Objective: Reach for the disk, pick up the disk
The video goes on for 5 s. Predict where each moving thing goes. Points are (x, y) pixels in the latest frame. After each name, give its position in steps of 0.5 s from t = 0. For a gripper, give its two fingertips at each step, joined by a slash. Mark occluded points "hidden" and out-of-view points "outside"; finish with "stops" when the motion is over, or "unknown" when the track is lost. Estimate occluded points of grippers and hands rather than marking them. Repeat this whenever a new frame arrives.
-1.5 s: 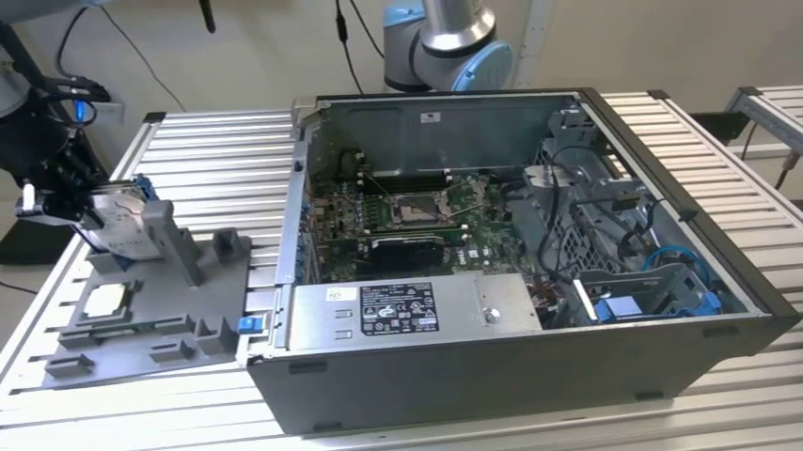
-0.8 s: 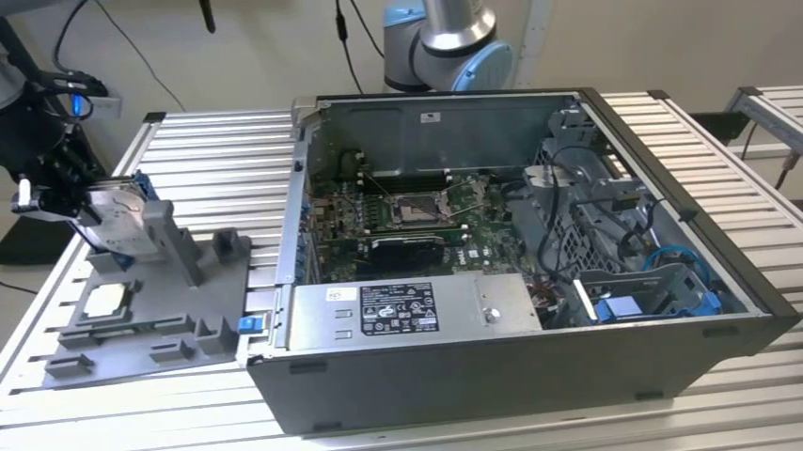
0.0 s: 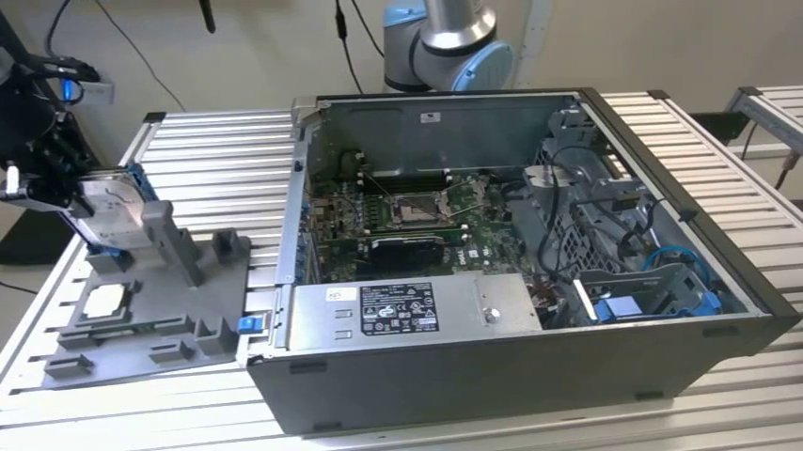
hard disk in blue caddy: (112, 209) (107, 202) (102, 195) (96, 188) (91, 181) (88, 175) (87, 172) (85, 168) (82, 164) (78, 156) (74, 149)
black robot gripper: (83, 214)/(85, 203) (77, 207)/(80, 195) (71, 199)/(74, 188) (65, 192)/(68, 181) (59, 184)/(63, 173) (56, 179)/(60, 167) (54, 175)/(58, 164) (52, 172)/(55, 161) (48, 168)/(52, 156) (43, 161)/(47, 149) (38, 153)/(42, 142)

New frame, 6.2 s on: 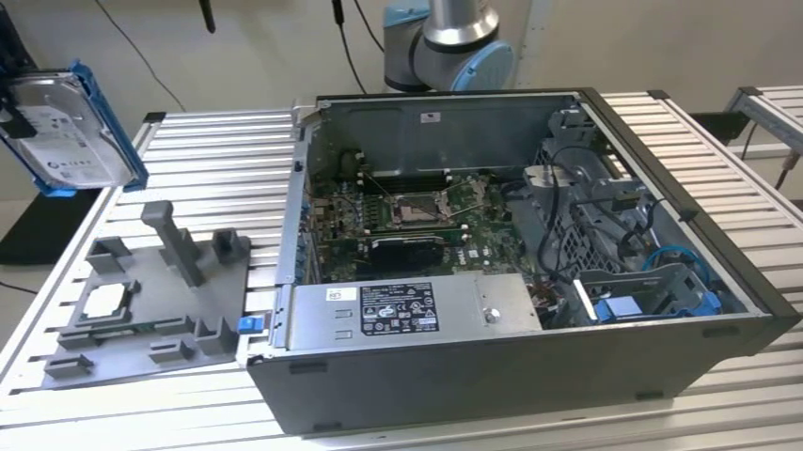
hard disk in blue caddy: (64, 132) (59, 123) (54, 114) (47, 103) (41, 91) (35, 80) (32, 74) (30, 68) (27, 62) stops
black robot gripper: (24, 135)/(29, 124) (18, 127)/(23, 116) (11, 119)/(16, 108) (7, 108)/(10, 97) (3, 96)/(5, 85) (0, 85)/(0, 74) (0, 78)/(0, 66) (0, 70)/(0, 59) (0, 63)/(0, 52) stops

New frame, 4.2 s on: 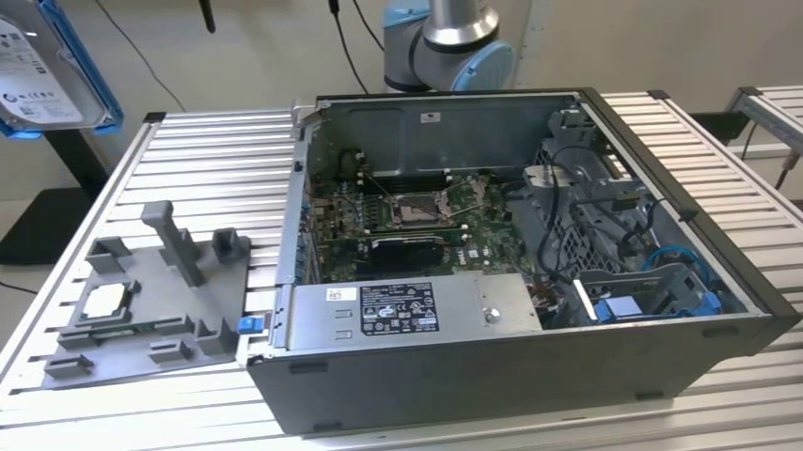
hard disk in blue caddy: (26, 60) (26, 60) (31, 59) (40, 59) (53, 59) (64, 58) (76, 58) (88, 57) (99, 57) (110, 56) (120, 55)
black robot gripper: (0, 60)/(0, 49) (0, 60)/(0, 49) (0, 59)/(0, 48) (0, 58)/(3, 47) (0, 56)/(8, 45) (14, 56)/(21, 45) (27, 55)/(34, 44) (41, 55)/(48, 43) (55, 54)/(61, 43) (67, 53)/(73, 42) (78, 53)/(84, 41)

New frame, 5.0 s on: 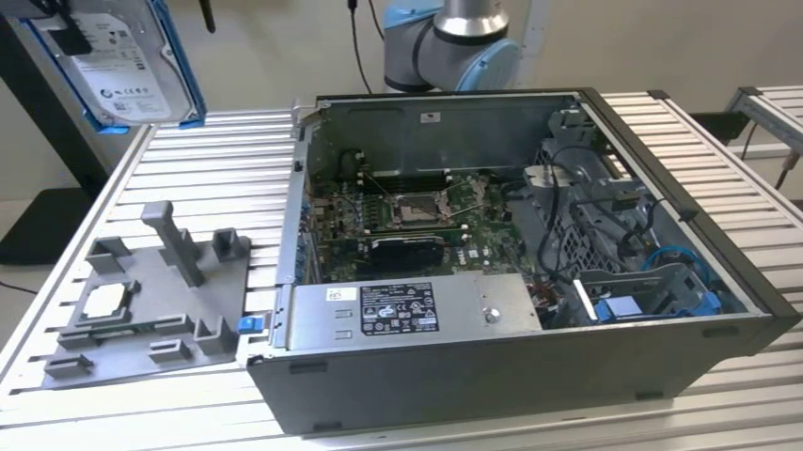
hard disk in blue caddy: (120, 55) (135, 54) (148, 54) (161, 54) (172, 53) (184, 53) (197, 53) (210, 52) (223, 51) (233, 51) (244, 51)
black robot gripper: (78, 53)/(84, 41) (95, 53)/(100, 41) (111, 51)/(116, 40) (124, 51)/(129, 40) (138, 51)/(143, 39) (151, 50)/(156, 39) (164, 49)/(168, 38) (179, 49)/(183, 38) (194, 49)/(198, 38) (205, 48)/(209, 37) (216, 48)/(220, 36)

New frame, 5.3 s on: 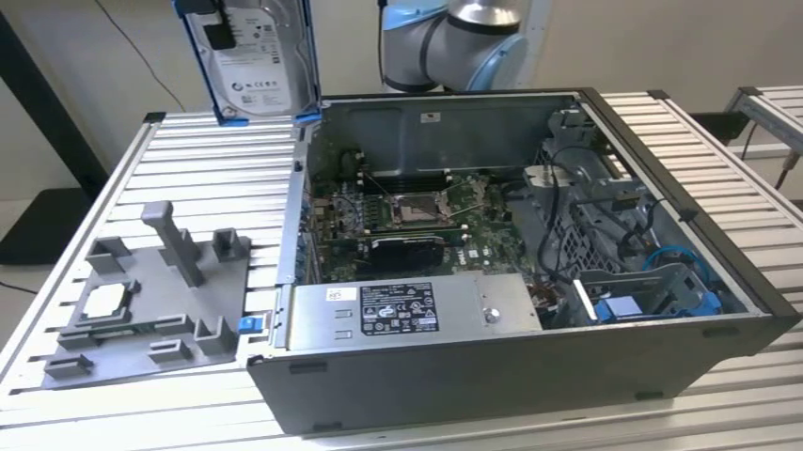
hard disk in blue caddy: (251, 50) (262, 50) (274, 49) (287, 49) (300, 49) (316, 48) (328, 48) (342, 47) (356, 46) (366, 46) (383, 45)
black robot gripper: (223, 48)/(227, 36) (236, 47)/(239, 36) (248, 46)/(251, 35) (263, 46)/(265, 35) (278, 45)/(280, 34) (293, 44)/(296, 33) (306, 44)/(308, 33) (320, 43)/(321, 32) (333, 43)/(335, 31) (344, 43)/(345, 31) (360, 41)/(361, 30)

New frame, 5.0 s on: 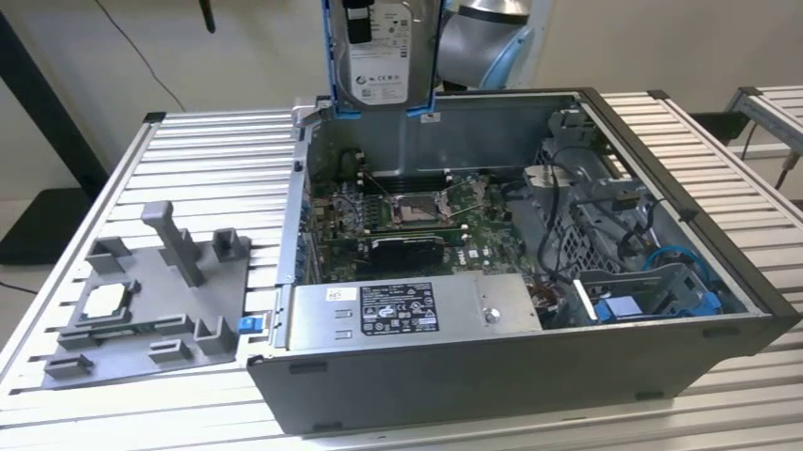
hard disk in blue caddy: (383, 45) (396, 45) (410, 45) (423, 44) (436, 44) (451, 43) (465, 43) (479, 43) (492, 42) (504, 41) (517, 41)
black robot gripper: (360, 41)/(361, 30) (374, 41)/(374, 30) (387, 41)/(387, 30) (400, 40)/(400, 29) (414, 39)/(414, 28) (429, 39)/(428, 28) (444, 39)/(442, 27) (458, 38)/(456, 26) (471, 37)/(470, 26) (485, 37)/(483, 26) (498, 37)/(496, 25)

